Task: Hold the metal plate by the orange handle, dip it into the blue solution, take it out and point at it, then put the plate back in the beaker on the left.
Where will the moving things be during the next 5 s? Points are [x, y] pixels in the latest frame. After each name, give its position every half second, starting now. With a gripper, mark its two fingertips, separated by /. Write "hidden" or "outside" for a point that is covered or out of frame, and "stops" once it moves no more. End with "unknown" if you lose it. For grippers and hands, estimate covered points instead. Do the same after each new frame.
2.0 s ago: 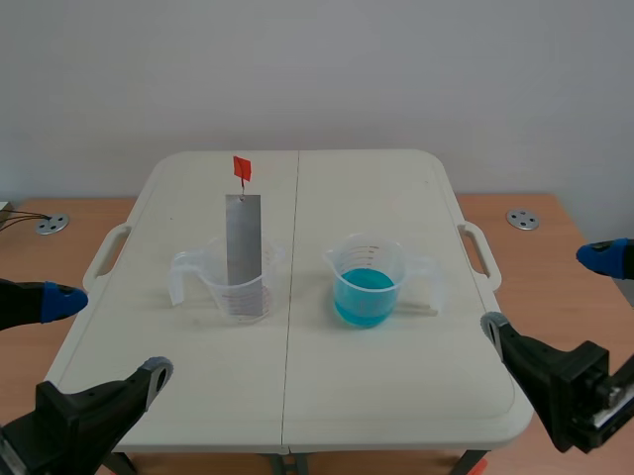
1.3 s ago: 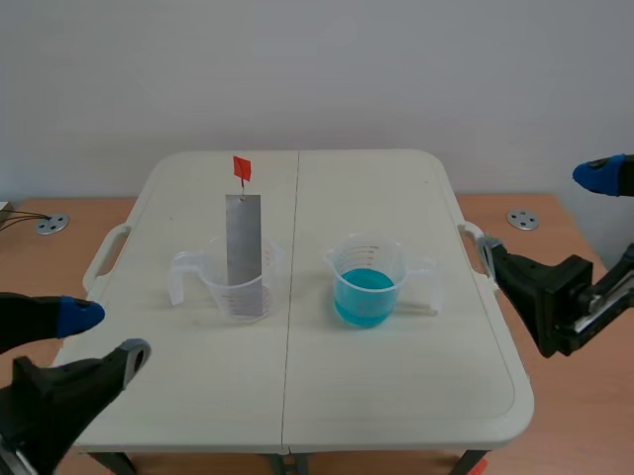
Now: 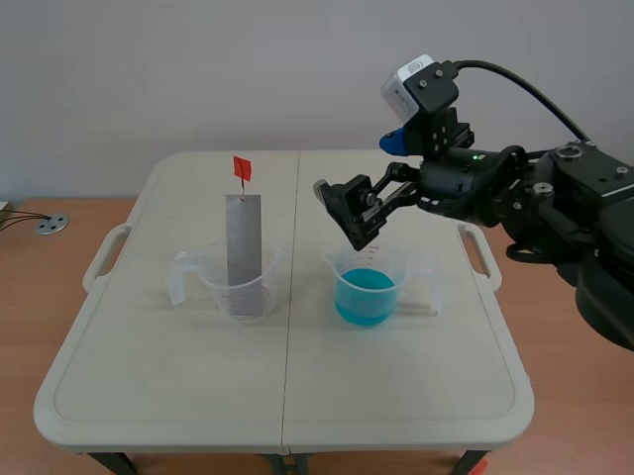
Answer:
metal plate with orange handle: [245, 248] [245, 248] [245, 248] [245, 248] [245, 248] [243, 248] [237, 247] [234, 246] [223, 236] [230, 208] [251, 170]
robot's right gripper: [321, 185]/[382, 145] [247, 187]/[305, 146] [217, 195]/[272, 155] [213, 191]/[256, 159] [225, 172]/[249, 155] [235, 166]/[240, 162] [229, 162]/[230, 161] [211, 168]/[212, 167] [200, 158]/[201, 157] [205, 140]/[206, 138] [219, 63]/[221, 62]

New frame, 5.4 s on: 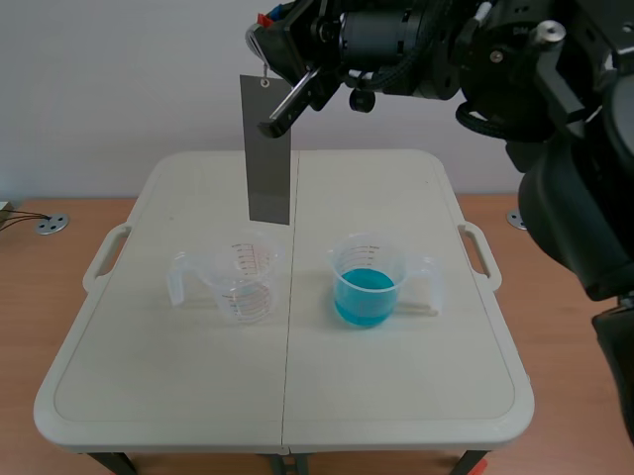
metal plate with orange handle: [267, 140] [330, 125] [392, 111] [402, 116] [398, 127] [399, 127] [399, 127] [399, 128] [400, 126] [390, 134] [377, 161]
robot's left gripper: outside [36, 455]/[36, 455] [71, 351]/[71, 351] [216, 243]/[216, 243] [264, 215]/[264, 215] [309, 211]/[309, 211] [332, 196]/[332, 196] [330, 199]/[330, 199] [330, 199]/[330, 199] [218, 221]/[218, 221] [25, 272]/[25, 272]
robot's right gripper: [256, 35]/[257, 34] [324, 2]/[326, 0] outside outside [417, 13]/[418, 12] [417, 16]/[419, 14] [417, 15]/[419, 14] [417, 14]/[418, 13] [416, 12]/[418, 10] [404, 17]/[406, 15] [400, 58]/[402, 56]

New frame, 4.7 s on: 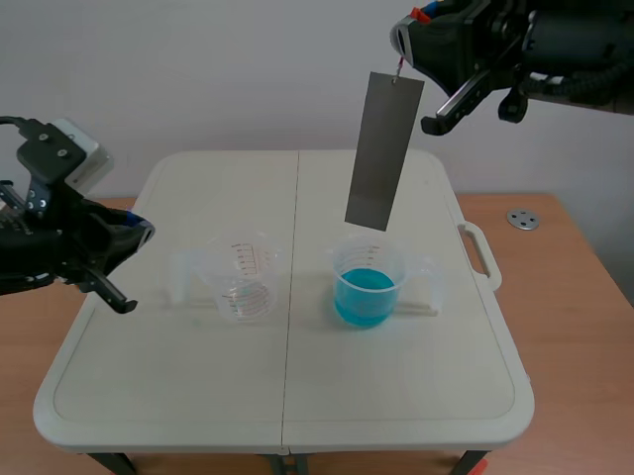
metal plate with orange handle: [383, 141] [372, 174] [371, 196] [365, 236] [364, 243] [364, 251] [364, 254] [364, 254] [363, 254] [362, 254] [362, 234]
robot's left gripper: [148, 229]/[148, 229] outside outside outside outside stops
robot's right gripper: [403, 32]/[404, 30] [391, 78]/[393, 77] [385, 110]/[387, 109] [373, 160]/[374, 159] [366, 190]/[367, 189] [367, 192]/[368, 191] [367, 193]/[368, 192] [367, 193]/[368, 192] [366, 192]/[368, 191] [366, 191]/[367, 190] [360, 168]/[361, 166]

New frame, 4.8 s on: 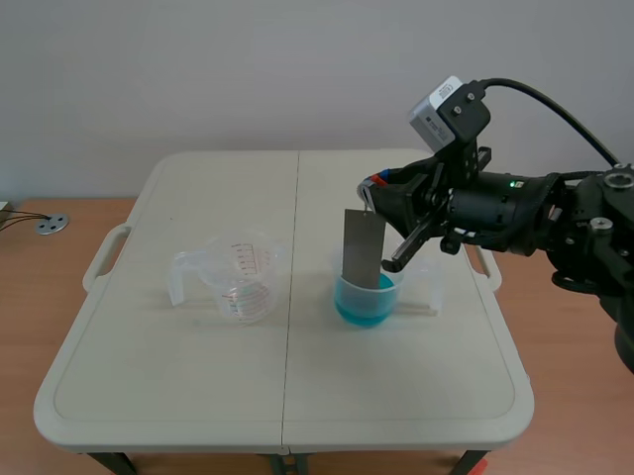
metal plate with orange handle: [362, 253] [363, 206] [366, 165] [367, 148] [366, 135] stops
robot's left gripper: outside outside outside [47, 296]/[47, 296] [227, 227]/[227, 227] [284, 214]/[284, 214] [307, 209]/[307, 209] [307, 209]/[307, 209] [307, 209]/[307, 209] [286, 208]/[286, 208] [106, 212]/[106, 212]
robot's right gripper: [365, 188]/[366, 187] [366, 134]/[367, 133] [374, 82]/[375, 80] [370, 50]/[372, 48] [377, 27]/[379, 25] stops

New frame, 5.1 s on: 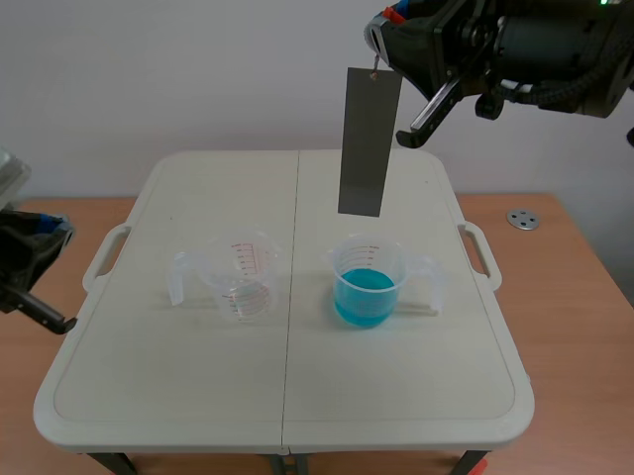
metal plate with orange handle: [369, 132] [368, 132] [360, 128] [318, 119] [256, 119] [236, 135] [228, 155] [223, 178] [226, 215] [230, 237] [234, 249]
robot's left gripper: [61, 233]/[61, 233] outside outside outside outside outside outside outside outside outside outside
robot's right gripper: [377, 29]/[378, 27] [377, 29]/[378, 28] [370, 24]/[372, 22] [315, 5]/[317, 3] outside [209, 33]/[210, 32] [201, 60]/[202, 59] [199, 87]/[201, 86] [211, 133]/[213, 132] [219, 161]/[220, 160] [225, 181]/[226, 180]

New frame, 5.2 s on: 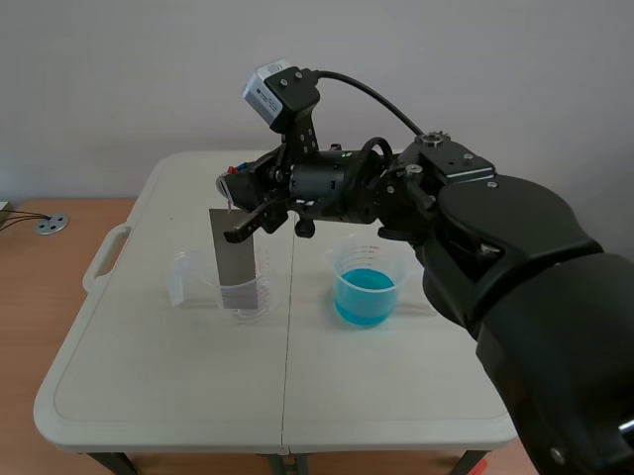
metal plate with orange handle: [235, 252] [236, 253] [236, 250] [246, 249] [251, 249] stops
robot's left gripper: outside outside outside outside outside outside outside/[17, 358] [6, 201]/[100, 261] [65, 199]/[154, 259] [63, 171]/[154, 232] [64, 173]/[155, 234]
robot's right gripper: [224, 181]/[225, 180] [225, 183]/[226, 182] [222, 189]/[231, 183] [198, 208]/[254, 172] [215, 182]/[278, 151] [246, 150]/[315, 111] [339, 210]/[404, 168] [398, 252]/[465, 195] [419, 276]/[486, 218] [419, 276]/[486, 218] [420, 283]/[487, 222]

